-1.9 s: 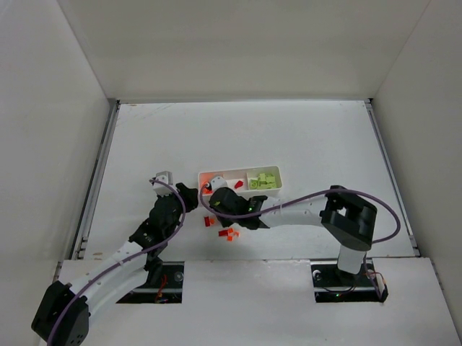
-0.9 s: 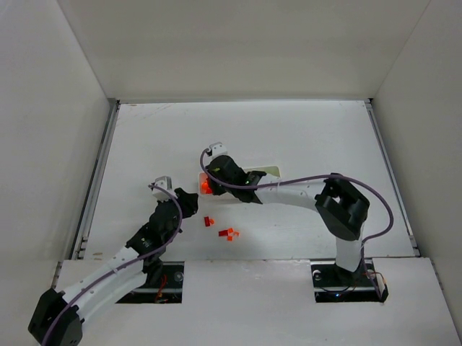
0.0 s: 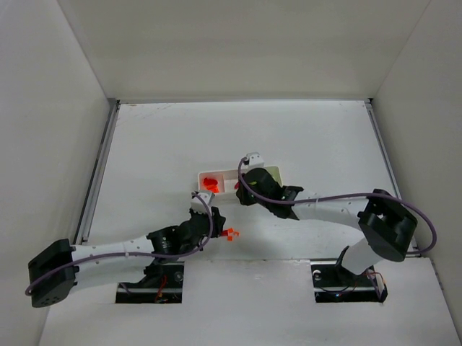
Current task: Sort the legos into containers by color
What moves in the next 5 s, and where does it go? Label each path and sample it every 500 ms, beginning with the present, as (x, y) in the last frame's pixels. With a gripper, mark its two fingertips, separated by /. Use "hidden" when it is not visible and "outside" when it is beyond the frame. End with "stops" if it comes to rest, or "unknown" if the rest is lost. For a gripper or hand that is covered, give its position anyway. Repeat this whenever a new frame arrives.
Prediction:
robot's left gripper: (216, 215)/(225, 217) (231, 223)/(240, 227) (236, 227)/(245, 232) (236, 229)/(243, 234) (242, 227)/(247, 230) (248, 186)/(253, 188) (238, 174)/(243, 175) (233, 168)/(238, 168) (231, 172)/(236, 173) stops
robot's right gripper: (237, 193)/(239, 192) (249, 193)/(255, 192) (252, 190)/(259, 190) (253, 184)/(260, 184) (259, 181)/(266, 181) (267, 180)/(274, 180) (266, 179)/(274, 180) (272, 174)/(273, 174) (271, 177)/(273, 177) (275, 178)/(277, 179) (275, 179)/(277, 179)

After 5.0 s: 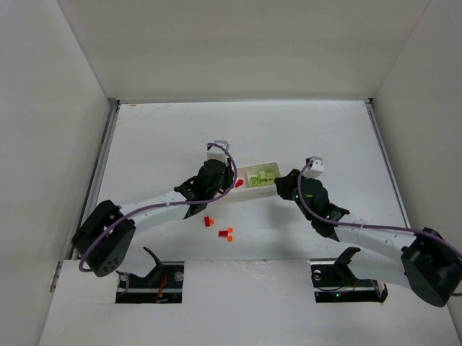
red lego brick: (223, 234) (223, 234) (223, 234) (223, 234) hidden hidden hidden hidden hidden hidden (212, 190)
robot's left gripper: (228, 172)/(233, 172) (228, 177)/(233, 178) (229, 174)/(238, 175) (207, 168)/(217, 167) (185, 188)/(195, 185) (181, 193)/(191, 190) (182, 194)/(191, 191) (184, 193)/(192, 191) (195, 195)/(201, 193) (198, 198)/(204, 197) (219, 213)/(225, 215)
robot's right gripper: (275, 179)/(277, 179) (274, 179)/(276, 180) (271, 181)/(275, 181) (224, 216)/(229, 213) (218, 234)/(226, 225) (222, 238)/(228, 229) (221, 233)/(222, 231) (212, 199)/(214, 197) (209, 177)/(211, 176) (209, 180)/(216, 177) (236, 170)/(242, 169)

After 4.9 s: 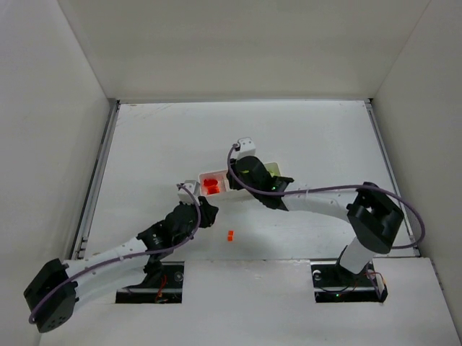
small orange lego: (231, 233) hidden hidden hidden hidden hidden hidden hidden (232, 187) stops
robot's left gripper: (211, 207)/(217, 207) (228, 227)/(237, 231) (227, 228)/(235, 231) (228, 228)/(234, 231) (230, 228)/(235, 230) (229, 226)/(234, 228) (238, 189)/(242, 190) (234, 174)/(243, 176) (216, 161)/(229, 161) (175, 185)/(186, 181) (176, 193)/(187, 188)
robot's right gripper: (228, 174)/(233, 172) (251, 174)/(257, 173) (250, 174)/(257, 173) (250, 173)/(256, 172) (255, 168)/(262, 168) (257, 168)/(265, 168) (262, 167)/(270, 168) (263, 165)/(271, 166) (256, 172)/(258, 172) (226, 240)/(234, 234) (226, 240)/(231, 237)

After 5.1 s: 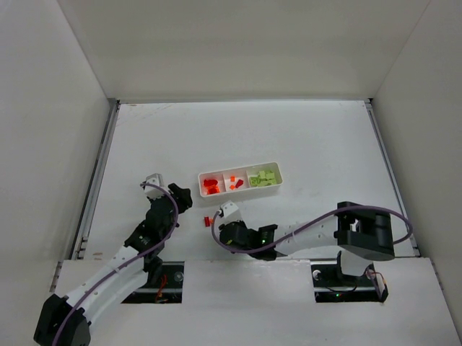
robot's right gripper: (227, 239)/(230, 237) (228, 234)/(230, 233) (216, 191)/(218, 190) (211, 182)/(214, 181) (215, 181)/(218, 180) (229, 176)/(238, 173) (201, 215)/(208, 210) (203, 216)/(211, 211) (205, 217)/(208, 215) (200, 207)/(203, 206) (211, 182)/(214, 181)

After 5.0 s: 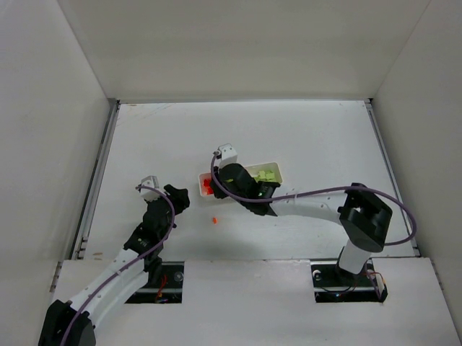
robot's left gripper: (174, 194)/(185, 189) (174, 194)/(185, 189) (174, 195)/(185, 190) (177, 195)/(187, 191) (181, 195)/(189, 192) (181, 195)/(188, 193) (193, 199)/(199, 199) (180, 195)/(188, 193) stops

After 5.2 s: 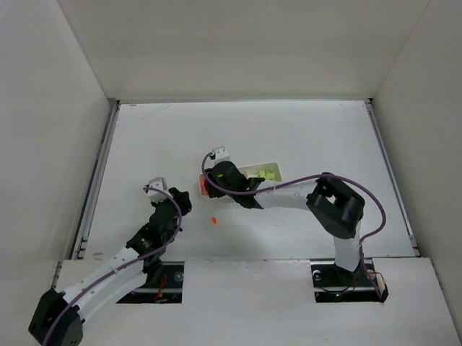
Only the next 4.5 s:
tiny rounded orange lego: (214, 220) (214, 220) hidden hidden hidden (222, 188) hidden (218, 190) stops
robot's left gripper: (178, 194)/(186, 191) (206, 207)/(213, 207) (213, 216)/(221, 217) (212, 220)/(219, 221) (220, 207)/(224, 208) (229, 169)/(236, 168) (195, 171)/(221, 167) (153, 193)/(175, 179) (159, 193)/(181, 179) (160, 195)/(182, 182)
robot's right gripper: (207, 187)/(213, 184) (216, 172)/(226, 168) (234, 176)/(245, 173) (237, 174)/(248, 172) (246, 170)/(257, 169) (256, 164)/(266, 165) (257, 163)/(267, 164) (302, 156)/(311, 161) (301, 158)/(314, 167) (297, 159)/(310, 168)

